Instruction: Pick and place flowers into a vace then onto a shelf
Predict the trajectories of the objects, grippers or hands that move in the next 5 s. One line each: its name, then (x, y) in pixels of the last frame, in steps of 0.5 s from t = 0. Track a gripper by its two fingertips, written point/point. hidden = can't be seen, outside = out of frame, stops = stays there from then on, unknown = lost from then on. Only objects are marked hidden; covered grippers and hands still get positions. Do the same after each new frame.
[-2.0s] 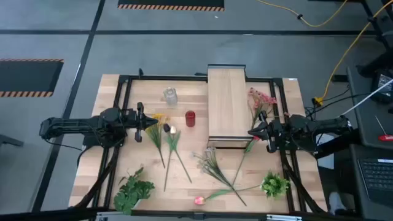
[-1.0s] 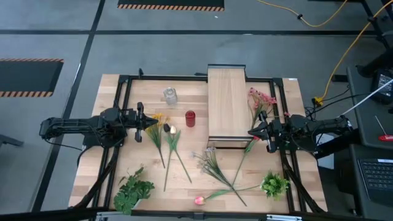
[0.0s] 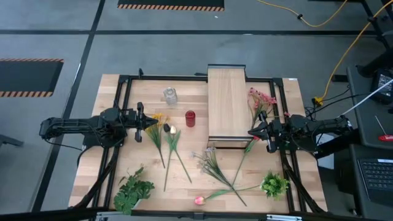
robot's left gripper: (159, 122)/(159, 122) (159, 122)/(159, 122) (159, 122)/(159, 122) (159, 122)/(159, 122) (159, 121)/(159, 122) (158, 116)/(158, 116) (160, 112)/(160, 112) (165, 111)/(165, 111) (167, 111)/(167, 111) (166, 108)/(166, 108) (166, 108)/(166, 108)
robot's right gripper: (249, 133)/(248, 132) (249, 133)/(248, 132) (249, 133)/(248, 132) (249, 133)/(248, 132) (249, 133)/(248, 132) (250, 123)/(250, 122) (250, 120)/(250, 119) (250, 120)/(250, 119) (251, 119)/(251, 118) (252, 108)/(252, 108) (255, 101)/(255, 101)

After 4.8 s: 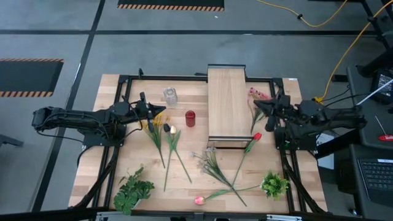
robot's left gripper: (166, 108)/(166, 108) (166, 108)/(166, 108) (166, 108)/(166, 108) (166, 108)/(166, 108) (166, 108)/(166, 108) (167, 123)/(167, 123) (166, 132)/(166, 132) stops
robot's right gripper: (253, 102)/(253, 102) (255, 101)/(255, 101) (249, 103)/(249, 103) (239, 122)/(239, 122) (232, 139)/(232, 139) (227, 156)/(227, 155) (226, 169)/(226, 168) (224, 170)/(225, 169) (224, 174)/(225, 167) (222, 182)/(225, 171) (222, 185)/(226, 176)

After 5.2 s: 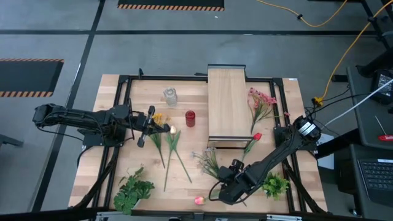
white flower bunch: (214, 168) (214, 168) (214, 168) (212, 169) (208, 170) (200, 168) (193, 157) (190, 157) (191, 153) (192, 147) (190, 138)
robot's left gripper: (166, 131)/(166, 132) (166, 132)/(166, 132) (166, 132)/(166, 132) (166, 132)/(166, 132) (166, 132)/(166, 132) (166, 132)/(166, 132) (166, 132)/(166, 132) (166, 132)/(166, 132) (166, 130)/(166, 130) (167, 122)/(166, 129) (176, 126)/(174, 136)
robot's right gripper: (222, 185)/(226, 176) (222, 184)/(226, 176) (223, 182)/(226, 176) (224, 179)/(224, 179) (220, 180)/(220, 179) (216, 175)/(216, 174) (209, 162)/(209, 162) (205, 161)/(205, 161) (204, 160)/(204, 160) (203, 154)/(203, 154) (199, 145)/(199, 145)

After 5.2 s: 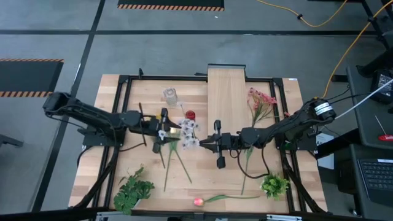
white flower bunch: (189, 135) (189, 135) (188, 134) (187, 134) (185, 133) (183, 133) (185, 136) (173, 134) (167, 125) (168, 101) (177, 96)
robot's left gripper: (183, 129)/(181, 139) (195, 138)/(192, 148) (197, 138)/(194, 149) (197, 137)/(195, 147) (197, 136)/(195, 145) (197, 138)/(196, 143) (195, 142)/(195, 142) (185, 140)/(185, 141) (178, 126)/(178, 127) (182, 107)/(182, 107) (188, 103)/(188, 103)
robot's right gripper: (197, 145)/(197, 144) (197, 144)/(197, 143) (197, 144)/(197, 143) (197, 142)/(197, 142) (192, 140)/(192, 140) (192, 140)/(192, 140) (191, 145)/(191, 140) (194, 144)/(194, 136) (200, 141)/(200, 138) (202, 146)/(202, 146) (202, 146)/(202, 146)

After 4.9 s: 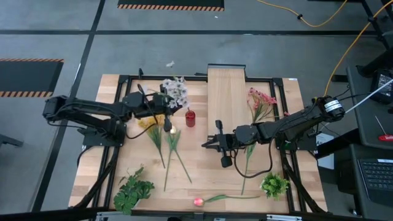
white flower bunch: (176, 96) (182, 97) (189, 99) (184, 99) (184, 100) (187, 101) (189, 102) stops
robot's left gripper: (187, 103)/(187, 103) (191, 104)/(191, 104) (194, 107)/(194, 107) (191, 106)/(191, 106) (192, 107)/(192, 108) (191, 107)/(192, 111) (188, 107)/(190, 114) (178, 109)/(180, 116) (175, 129)/(175, 131) (174, 144)/(174, 144) (175, 146)/(175, 146)
robot's right gripper: (202, 146)/(202, 146) (202, 146)/(202, 146) (202, 147)/(202, 146) (204, 151)/(204, 151) (203, 151)/(203, 151) (204, 151)/(203, 151) (204, 151)/(204, 151) (204, 151)/(204, 151) (212, 154)/(212, 153) (220, 168)/(220, 168) (235, 171)/(235, 171)

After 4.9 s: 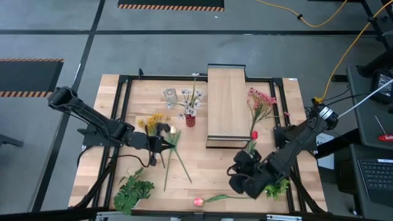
red tulip: (249, 153) (249, 153) (249, 153) (249, 153) (249, 153) (249, 153) (249, 153) (249, 153) (248, 156) (251, 152) (255, 141)
robot's right gripper: (234, 170)/(234, 170) (244, 167)/(244, 166) (246, 165)/(251, 162) (249, 159)/(257, 156) (247, 161)/(255, 158) (245, 162)/(252, 160) (243, 163)/(250, 161) (245, 165)/(250, 163) (247, 164)/(248, 164) (251, 161)/(251, 161) (258, 152)/(258, 152)

